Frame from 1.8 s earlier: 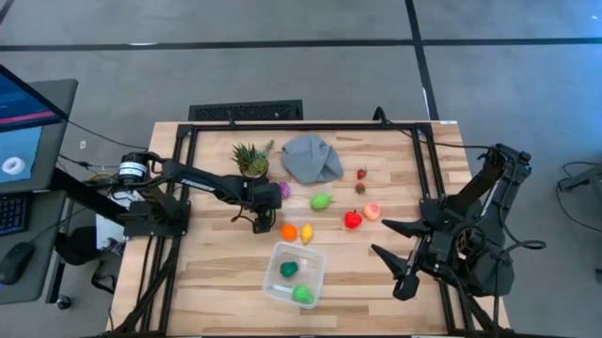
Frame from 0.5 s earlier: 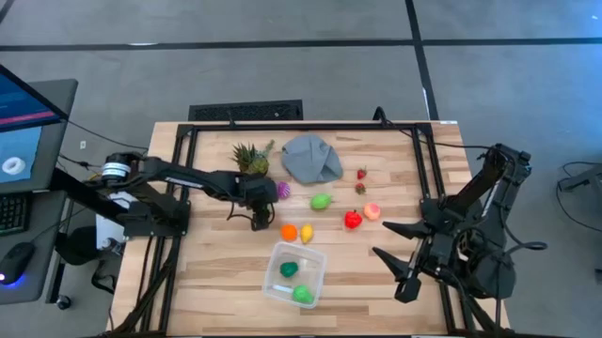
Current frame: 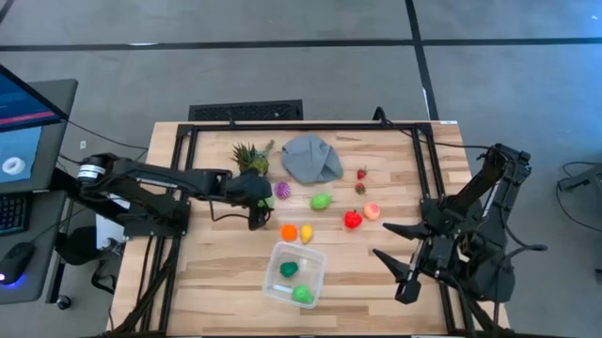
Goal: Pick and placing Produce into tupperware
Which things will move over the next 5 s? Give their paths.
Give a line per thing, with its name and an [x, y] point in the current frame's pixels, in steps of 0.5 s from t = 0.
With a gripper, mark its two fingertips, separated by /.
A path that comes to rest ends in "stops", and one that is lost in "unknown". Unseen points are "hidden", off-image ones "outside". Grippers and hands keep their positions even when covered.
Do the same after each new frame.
light green toy cabbage: [266, 200] [267, 213] [266, 226] [262, 237] [266, 248] [272, 261] [278, 273] [277, 276] [277, 279] stops
robot's left gripper: [270, 196]/[273, 209] [273, 207]/[276, 221] [272, 219]/[275, 234] [270, 229]/[273, 244] [271, 240]/[274, 256] [281, 258]/[284, 273] [285, 266]/[288, 280] [284, 267]/[287, 282] [283, 271]/[285, 286] [287, 276]/[289, 291] [284, 275]/[286, 290]
robot's right gripper: [374, 249]/[384, 225] [373, 247]/[383, 224] [381, 236]/[389, 217] [382, 236]/[389, 219] [382, 236]/[389, 219] [383, 237]/[389, 220] [385, 241]/[391, 223] stops

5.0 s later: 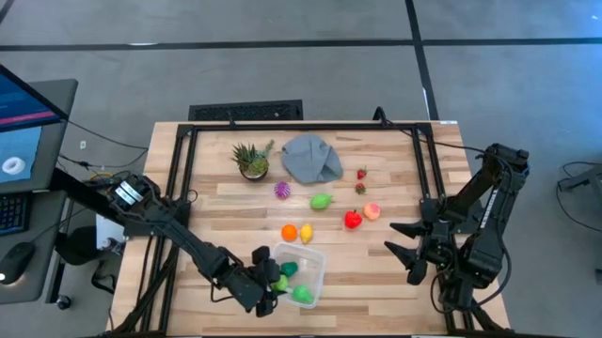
robot's left gripper: [284, 275]/[286, 290] [285, 274]/[286, 291] [287, 262]/[290, 279] [265, 226]/[272, 241] [253, 220]/[262, 235] [232, 201]/[243, 213] [217, 182]/[230, 193] [204, 163]/[215, 175] [204, 163]/[215, 176] [202, 162]/[213, 175] [192, 153]/[201, 166]
robot's right gripper: [385, 242]/[391, 224] [385, 242]/[391, 224] [385, 242]/[390, 225] [383, 246]/[390, 229] [389, 256]/[393, 239] [376, 249]/[386, 235] [357, 219]/[371, 216] [333, 211]/[347, 210] [342, 209]/[357, 211] [351, 212]/[367, 215] [343, 204]/[359, 212]

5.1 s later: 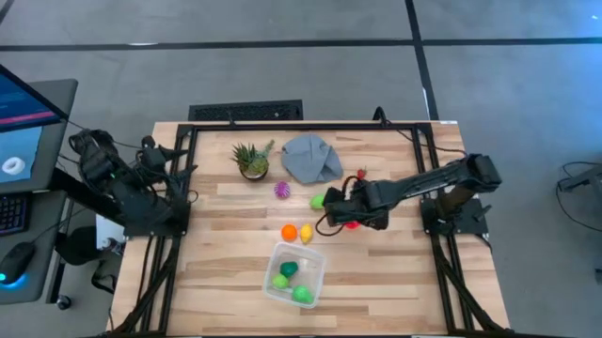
robot's left gripper: [190, 151]/[198, 165] [182, 144]/[189, 156] [186, 148]/[191, 162] stops
robot's right gripper: [340, 206]/[357, 214] [344, 211]/[361, 218] [347, 217]/[363, 225] [348, 208]/[364, 216] [347, 214]/[363, 221] [345, 215]/[365, 225] [345, 211]/[366, 219] [343, 203]/[365, 206] [343, 204]/[365, 203] [343, 212]/[365, 211] [343, 212]/[363, 210]

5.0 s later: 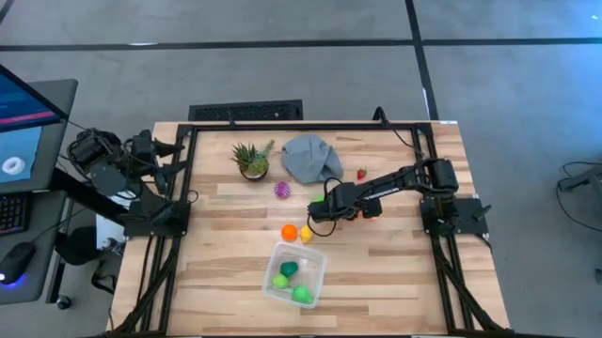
red toy bell pepper: [355, 211] [354, 209] hidden hidden hidden hidden [340, 220] [336, 228] [330, 243] [323, 255] [315, 257]
robot's left gripper: [186, 148]/[192, 161] [202, 166]/[206, 182] [202, 164]/[206, 180] [202, 164]/[206, 180] [200, 162]/[206, 177] [199, 158]/[205, 173] [197, 156]/[204, 171] [197, 156]/[203, 169] [197, 154]/[204, 166] [204, 163]/[212, 176] [210, 173]/[217, 186]
robot's right gripper: [343, 212]/[363, 210] [343, 208]/[363, 206] [343, 208]/[363, 205] [346, 212]/[365, 209] [348, 207]/[368, 206] [345, 209]/[366, 206] [334, 217]/[354, 213] [326, 235]/[344, 227] [329, 252]/[344, 239] [311, 267]/[322, 251] [307, 267]/[317, 248]

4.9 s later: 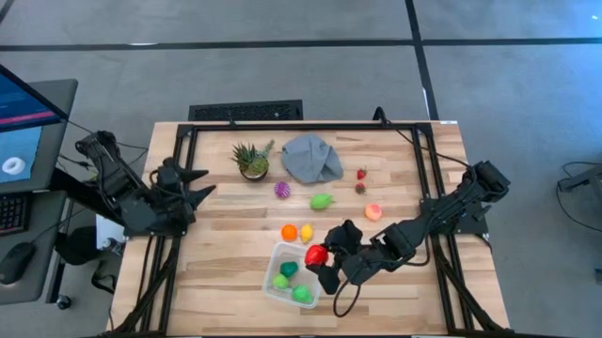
red toy bell pepper: [316, 255] [307, 269] [303, 275] [301, 274] [299, 269] [299, 275] [300, 275] [302, 275] hidden hidden [311, 267]
robot's left gripper: [209, 172]/[216, 186] [211, 175]/[218, 188] [213, 177]/[220, 191] [216, 183]/[223, 197] [215, 183]/[222, 197] [215, 182]/[222, 197] [215, 182]/[222, 197] [215, 182]/[222, 197] [215, 182]/[222, 196] [216, 185]/[223, 200] [231, 200]/[236, 215]
robot's right gripper: [307, 266]/[317, 248] [298, 283]/[307, 264] [295, 286]/[306, 267] [296, 283]/[307, 263] [294, 277]/[304, 258] [296, 284]/[304, 265] [298, 283]/[306, 263] [297, 284]/[306, 263] [293, 285]/[303, 263] [282, 276]/[293, 253] [289, 240]/[302, 219]

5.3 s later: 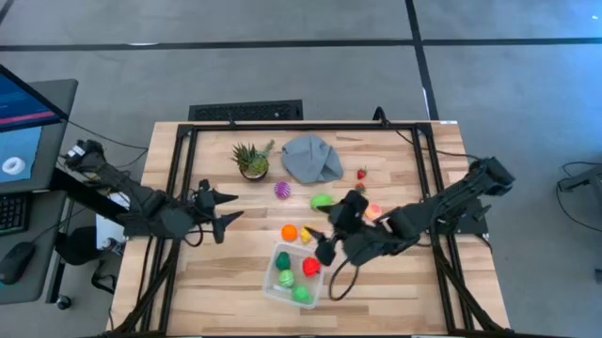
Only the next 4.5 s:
robot's left gripper: [239, 197]/[244, 210] [261, 195]/[267, 207] [275, 194]/[282, 205] [273, 189]/[281, 199] [272, 188]/[279, 199] [273, 184]/[280, 197] [275, 183]/[280, 199] [285, 182]/[286, 199] stops
robot's right gripper: [307, 226]/[319, 207] [342, 205]/[352, 189] [364, 204]/[370, 188] [356, 207]/[360, 193] [353, 202]/[357, 189] [353, 202]/[357, 189] [353, 202]/[357, 189] [351, 207]/[355, 194] [349, 214]/[353, 200] [348, 213]/[352, 200]

